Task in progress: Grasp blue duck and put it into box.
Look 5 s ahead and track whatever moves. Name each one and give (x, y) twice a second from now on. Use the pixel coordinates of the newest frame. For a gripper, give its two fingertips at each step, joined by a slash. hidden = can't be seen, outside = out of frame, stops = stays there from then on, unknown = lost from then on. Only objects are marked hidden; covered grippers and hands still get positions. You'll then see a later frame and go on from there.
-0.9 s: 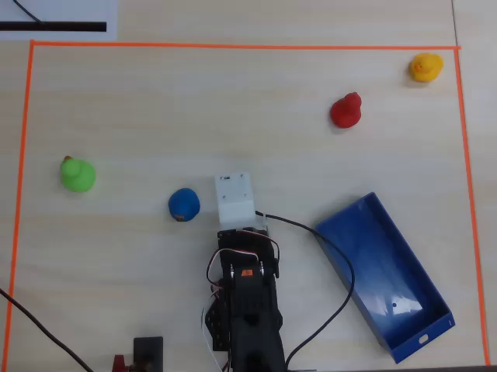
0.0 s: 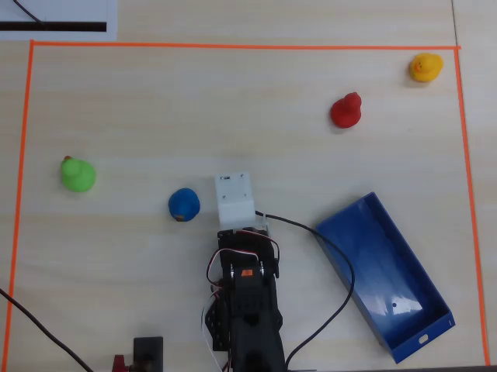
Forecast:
gripper: (242, 231)/(236, 232) (242, 231)/(235, 232) (242, 231)/(235, 232) (242, 231)/(235, 232) (229, 217)/(225, 217) (215, 209)/(183, 224) (193, 183)/(159, 196) (195, 196)/(160, 206) (198, 204)/(165, 213) (202, 195)/(194, 197) (329, 133)/(322, 129)

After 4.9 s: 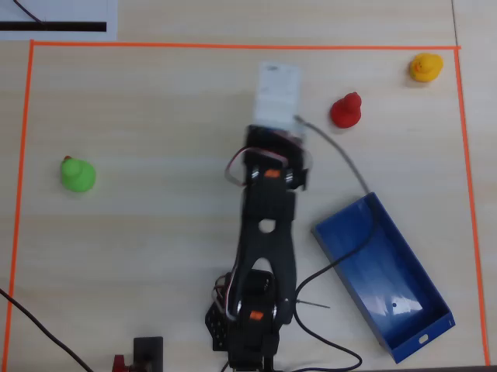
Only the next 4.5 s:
blue rubber duck: hidden (426, 222) hidden hidden hidden (362, 246) stops
gripper: (285, 129)/(277, 126) (424, 227)/(419, 221) (379, 251)/(375, 246) (378, 254)/(360, 238) (406, 188)/(399, 178) (233, 120)/(233, 120) (240, 233)/(240, 233) stops

